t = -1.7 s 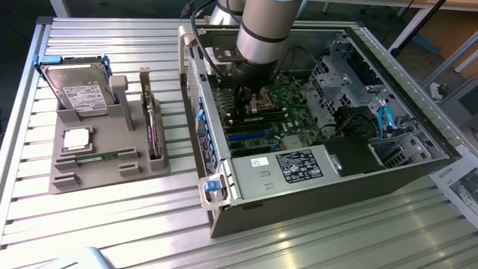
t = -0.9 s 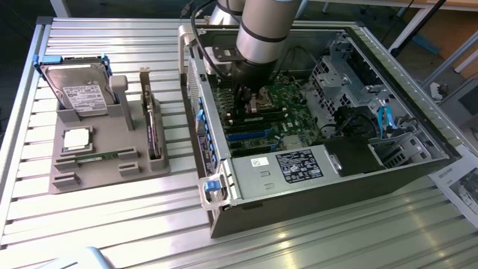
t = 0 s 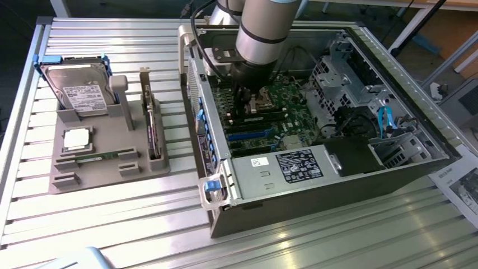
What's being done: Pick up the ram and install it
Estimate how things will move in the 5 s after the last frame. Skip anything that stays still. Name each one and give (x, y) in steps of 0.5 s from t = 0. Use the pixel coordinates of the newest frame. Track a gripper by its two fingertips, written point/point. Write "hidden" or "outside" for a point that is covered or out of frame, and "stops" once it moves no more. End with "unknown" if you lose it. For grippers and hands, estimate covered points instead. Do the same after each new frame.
black robot gripper: (237, 120)/(237, 117) (237, 120)/(237, 117) (237, 120)/(237, 117) (237, 120)/(237, 117) (237, 121)/(237, 118) (237, 120)/(237, 117) (237, 118)/(237, 115) (238, 112)/(238, 109) (239, 108)/(239, 105) (241, 104)/(241, 101) (243, 100)/(243, 97)

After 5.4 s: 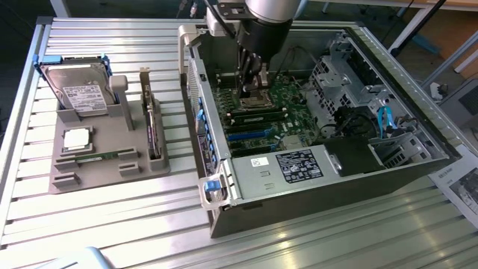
black robot gripper: (244, 97)/(244, 94) (246, 93)/(246, 90) (247, 90)/(247, 87) (248, 90)/(248, 87) (259, 89)/(259, 86) (268, 88)/(268, 85) (278, 87)/(278, 84) (287, 87)/(286, 84) stops

